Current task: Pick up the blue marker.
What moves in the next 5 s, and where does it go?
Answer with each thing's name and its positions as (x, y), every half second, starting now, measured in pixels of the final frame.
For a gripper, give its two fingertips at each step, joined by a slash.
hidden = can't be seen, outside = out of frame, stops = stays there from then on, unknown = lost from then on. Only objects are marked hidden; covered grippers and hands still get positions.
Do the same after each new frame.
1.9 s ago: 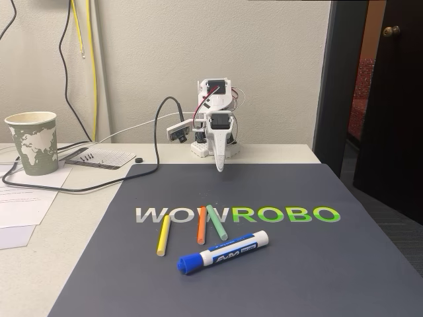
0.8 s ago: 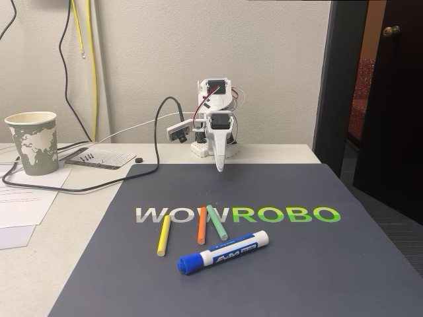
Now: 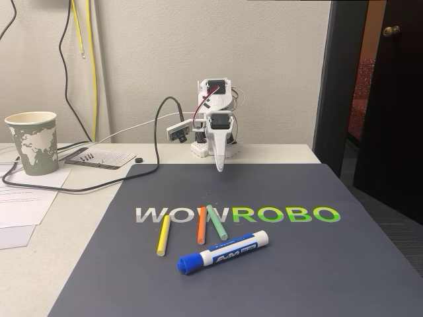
gripper: (221, 173)/(221, 173) (222, 173)/(222, 173) (223, 159)/(223, 159) (238, 165)/(238, 165) (244, 195)/(244, 195) (245, 212)/(245, 212) (250, 222)/(253, 223) (242, 230)/(256, 233) (242, 233)/(258, 236) (245, 234)/(266, 240) (245, 236)/(259, 239)

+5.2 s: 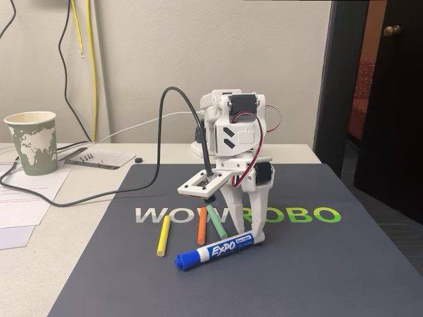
blue Expo marker: (220, 250) (217, 247) (215, 244) (212, 241) (205, 238) (194, 237) (193, 235) (200, 220) (216, 159) (223, 93) (216, 82)
yellow chalk stick: (164, 236) (164, 236) (164, 236) (164, 236) (161, 236) (147, 236) (124, 235) (102, 235) (70, 236) (28, 234) (2, 228)
orange chalk stick: (202, 225) (200, 225) (198, 225) (195, 225) (188, 225) (171, 225) (155, 225) (145, 225) (140, 225) stops
green chalk stick: (217, 223) (215, 222) (213, 221) (211, 219) (205, 216) (195, 214) (194, 213) (197, 212) (202, 212) stops
gripper: (245, 236)/(254, 237) (244, 235)/(251, 236) (226, 236)/(238, 239) (210, 235)/(221, 238) (200, 234)/(210, 238) (187, 241)/(197, 245) (190, 241)/(196, 243) (196, 235)/(201, 237) (210, 181)/(214, 181) (222, 94)/(223, 91) (213, 91)/(212, 88)

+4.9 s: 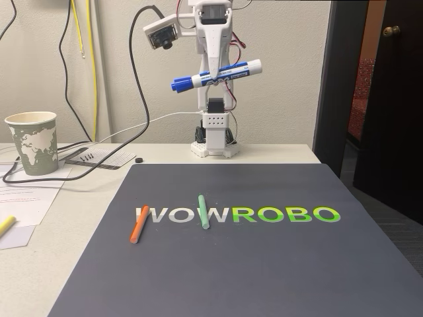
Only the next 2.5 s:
blue Expo marker: (217, 76) (213, 108) (212, 116) (213, 102) (216, 98) (218, 94)
gripper: (214, 91)/(213, 88) (211, 115)/(210, 112) (211, 126)/(211, 123) (212, 116)/(213, 111) (216, 107)/(216, 101) (217, 106)/(217, 100)

